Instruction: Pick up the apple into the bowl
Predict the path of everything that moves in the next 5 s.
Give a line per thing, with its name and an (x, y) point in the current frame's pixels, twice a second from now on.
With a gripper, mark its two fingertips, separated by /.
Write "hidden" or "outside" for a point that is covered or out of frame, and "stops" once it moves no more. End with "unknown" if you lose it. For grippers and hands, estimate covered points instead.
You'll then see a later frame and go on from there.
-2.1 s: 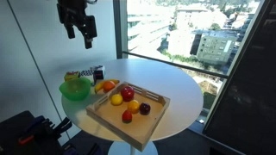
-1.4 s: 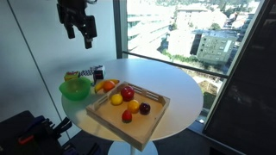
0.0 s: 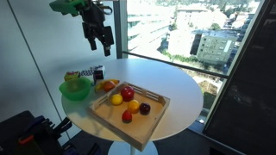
gripper: (107, 56)/(95, 51) (108, 63)/(97, 58) (109, 63)/(98, 58) (110, 65)/(99, 59) (115, 72)/(105, 66) (121, 79)/(110, 73) (126, 85)/(115, 79) (129, 88)/(118, 82) (133, 90)/(122, 85) stops

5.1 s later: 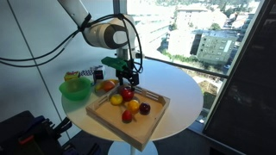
red apple: (127, 93) (127, 93) (126, 94) (127, 93) (125, 86) (120, 76) (111, 70) (102, 68) (94, 68) stops
gripper: (133, 91)/(122, 85) (132, 92)/(122, 87) (132, 94)/(122, 89) (132, 93)/(123, 89) (130, 86)/(121, 82) (126, 76)/(116, 73) (117, 69)/(107, 67) (106, 67)/(96, 65) (100, 67)/(90, 65) stops

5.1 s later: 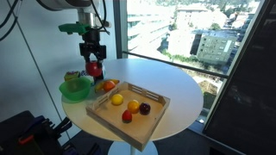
red apple: (94, 68) (89, 67) (86, 68) (83, 70) (81, 75) (80, 79) (80, 87) (73, 90) stops
gripper: (100, 68)/(89, 66) (96, 66)/(85, 65) (92, 67)/(80, 65) (89, 70)/(77, 69) (84, 75)/(72, 74) (85, 79)/(73, 78) (86, 82)/(73, 81) (87, 81)/(73, 80) (91, 77)/(78, 75) (95, 72)/(82, 69) (93, 65)/(82, 62)

